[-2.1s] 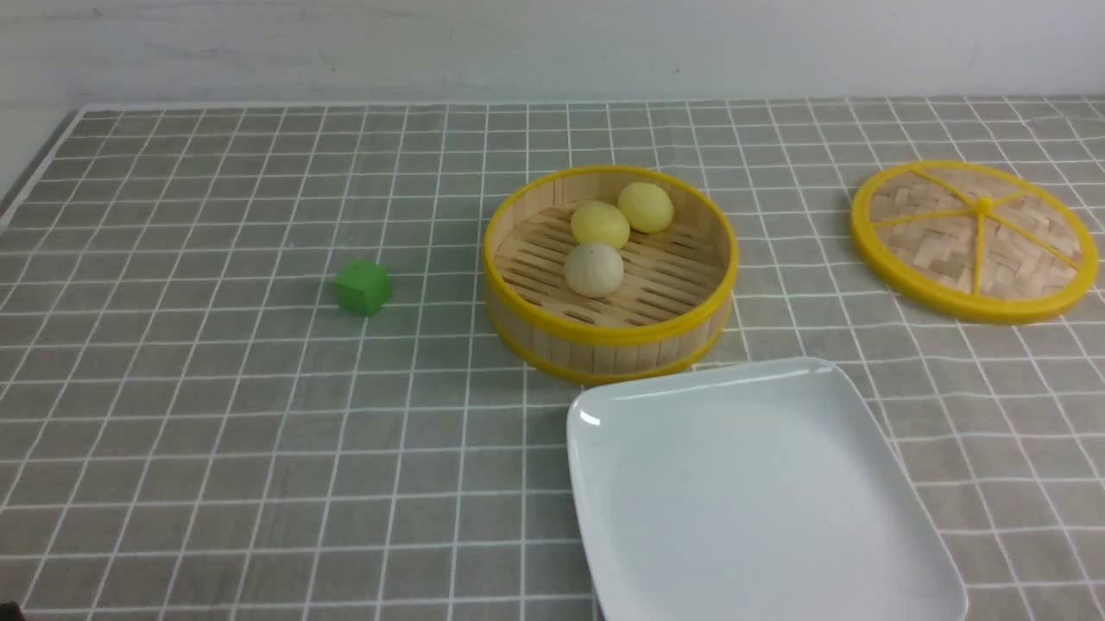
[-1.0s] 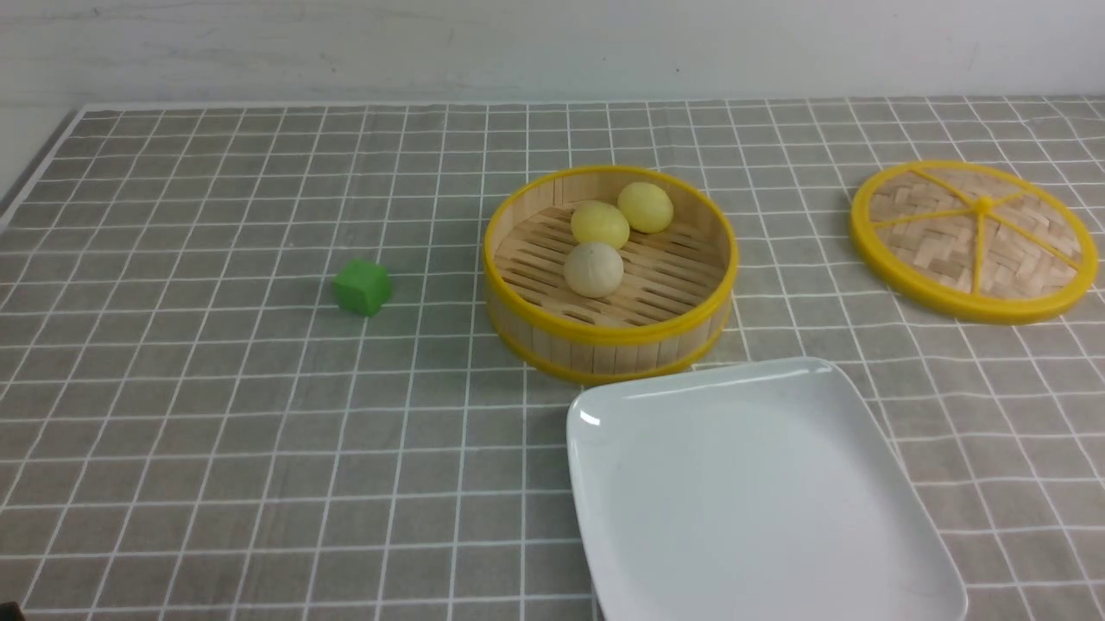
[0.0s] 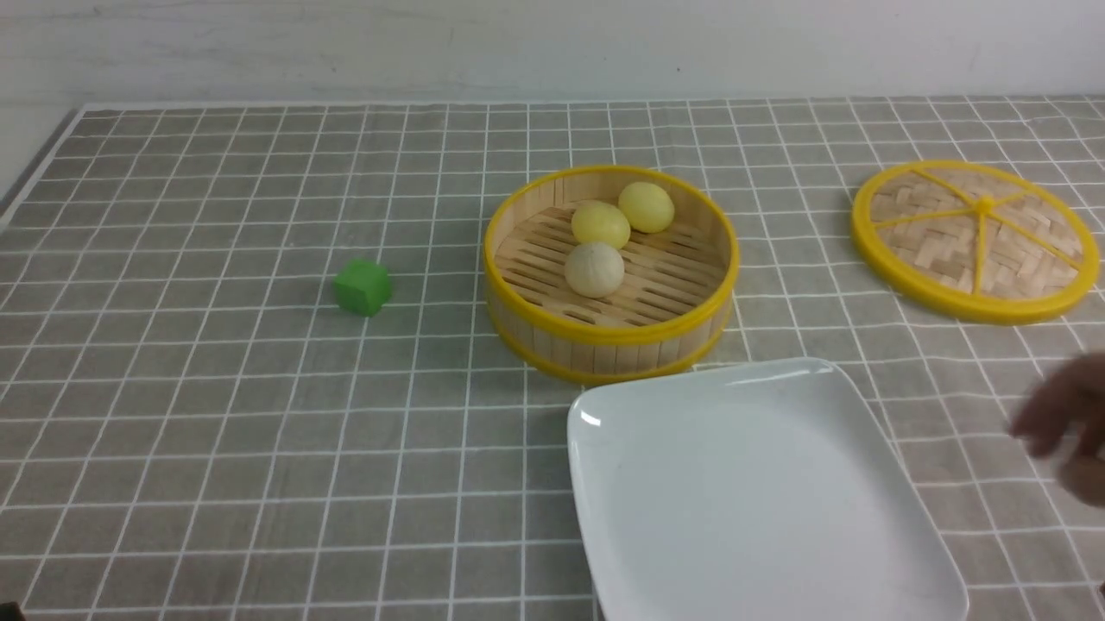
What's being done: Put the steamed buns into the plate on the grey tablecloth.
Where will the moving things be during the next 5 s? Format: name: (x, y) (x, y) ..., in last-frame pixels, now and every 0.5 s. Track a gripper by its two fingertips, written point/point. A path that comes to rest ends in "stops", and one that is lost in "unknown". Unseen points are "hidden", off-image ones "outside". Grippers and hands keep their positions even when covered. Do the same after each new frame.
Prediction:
yellow steamed bun: (646, 207) (646, 207) (646, 207) (646, 207) (646, 207) (646, 207) (646, 207) (646, 207) (650, 206) (668, 177) (735, 81)
robot's right gripper: outside outside outside outside (1047, 521)/(1050, 522) (757, 352)/(797, 340) (629, 232)/(685, 222) (609, 195)/(665, 190) (624, 206)/(656, 205) (664, 166)/(667, 166) (742, 71)/(745, 71)

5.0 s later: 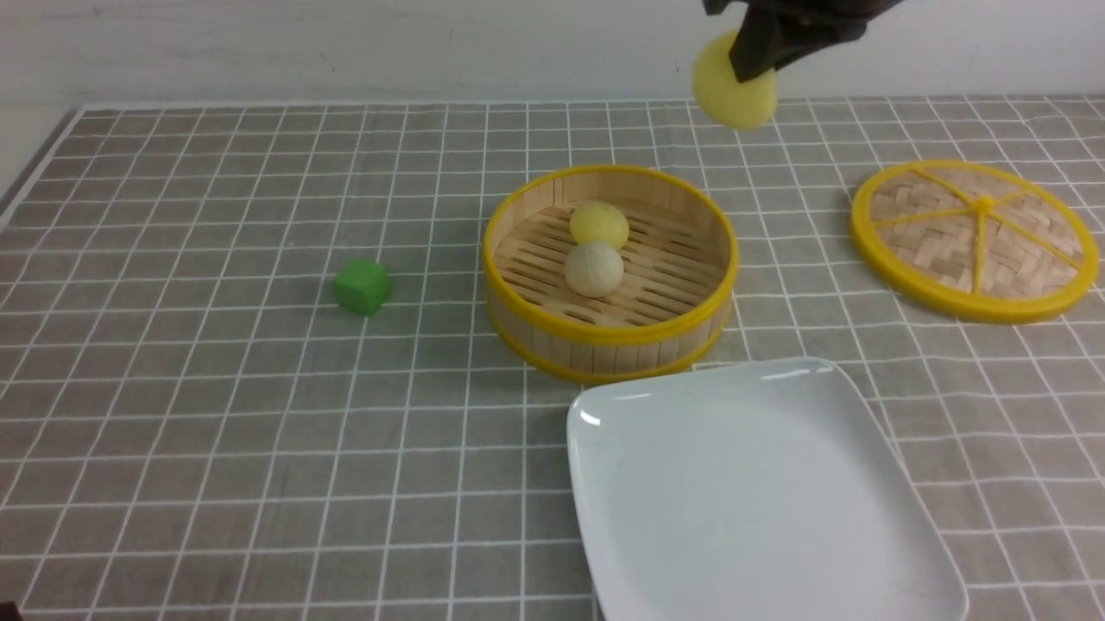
yellow steamed bun: (735, 81) (836, 440) (844, 452) (853, 463) stops
yellow steamed bun: (599, 226) (599, 226) (599, 226) (599, 226) (600, 226) (602, 227) (614, 186) (686, 115) (801, 261) (834, 510) (803, 531)
white steamed bun: (594, 269) (594, 269) (594, 269) (594, 269) (594, 269) (594, 269) (586, 287) (574, 313) stops
robot's left gripper: outside outside outside outside outside outside outside outside outside outside outside/(59, 611)
robot's right gripper: (742, 71)/(745, 71) (832, 419)/(841, 417) (812, 430)/(867, 415) (883, 326)/(886, 325) (660, 224)/(700, 216) (577, 213)/(614, 206) (601, 219)/(603, 218) (669, 20)/(672, 19) (837, 295)/(840, 295) (829, 499)/(843, 495) (798, 432)/(844, 418)

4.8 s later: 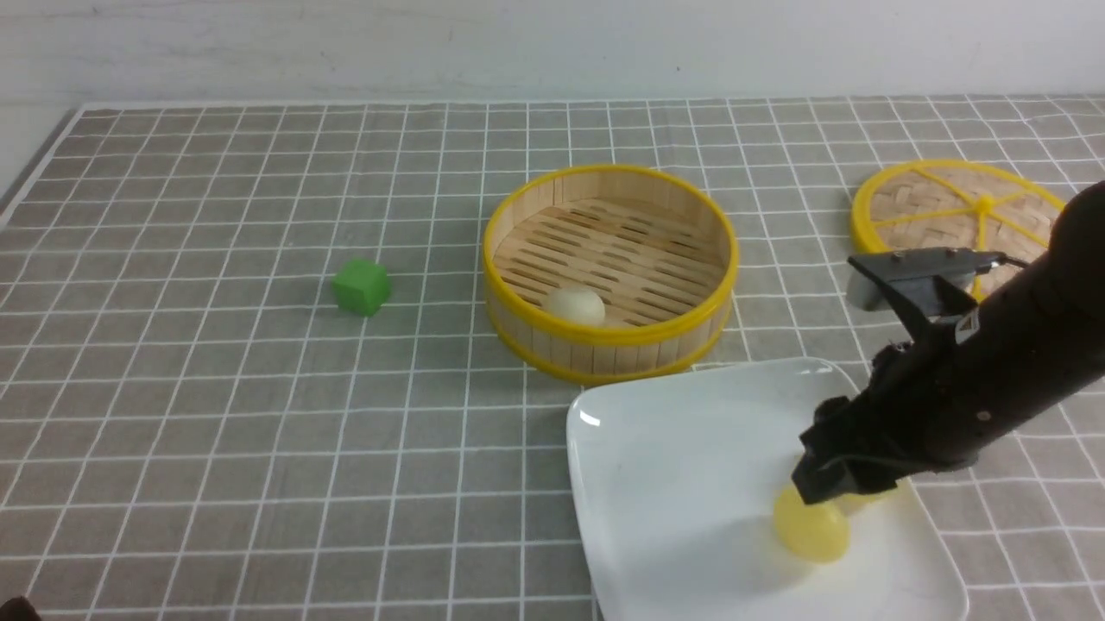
yellow steamed bun: (812, 521) (789, 547) stops
white steamed bun: (573, 312) (573, 312) (573, 312) (573, 312) (573, 312) (573, 312) (578, 310) (560, 172) (644, 323) (653, 386) (662, 448)
robot's left gripper: outside outside/(80, 605) (12, 564)/(13, 564) (321, 367)/(323, 367) (546, 290)/(592, 289) (535, 284)/(594, 291) (562, 303)/(589, 306) (557, 151)/(562, 151) (684, 401)/(689, 403) (695, 429)/(723, 441) (685, 319)/(756, 347)
robot's right gripper: (796, 490)/(847, 477) (926, 378)/(926, 378) (1003, 440)/(1003, 440) (997, 441)/(999, 440) (993, 431)/(996, 429) (992, 429)/(997, 427) (992, 430)/(999, 426) (993, 436)/(1001, 431) (995, 447)/(1005, 441) outside outside

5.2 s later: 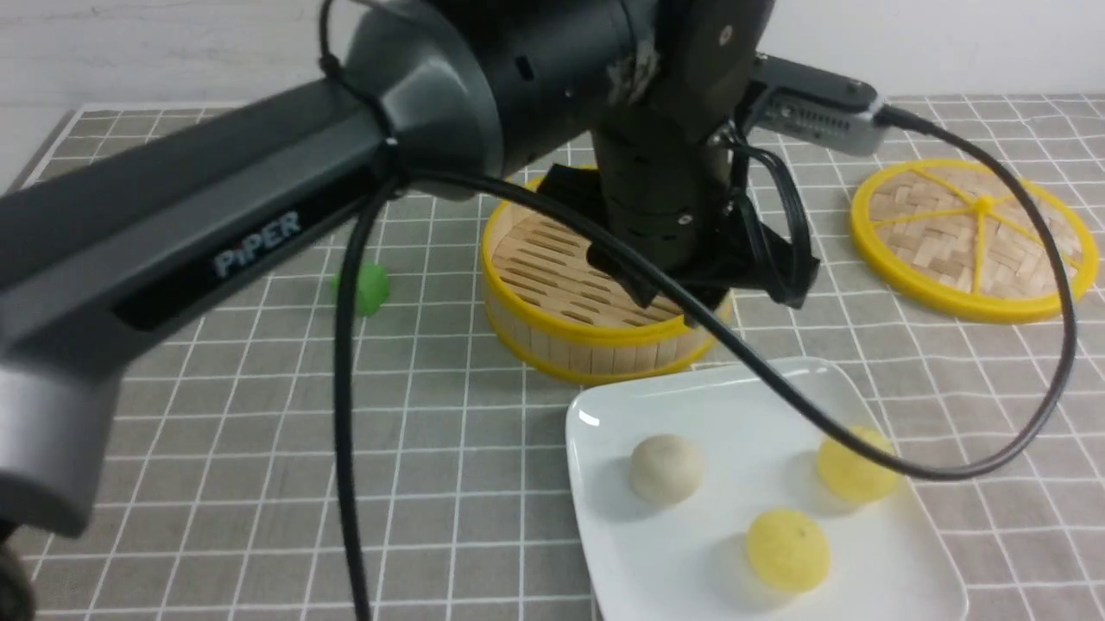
robot's left gripper: (657, 291)/(702, 311) (431, 178)/(432, 178) (349, 245)/(351, 245) (348, 244)/(352, 245) (286, 192)/(291, 193) (95, 324)/(100, 325) (286, 524)/(289, 524) (294, 530)/(300, 531) (113, 537)/(123, 538) outside outside

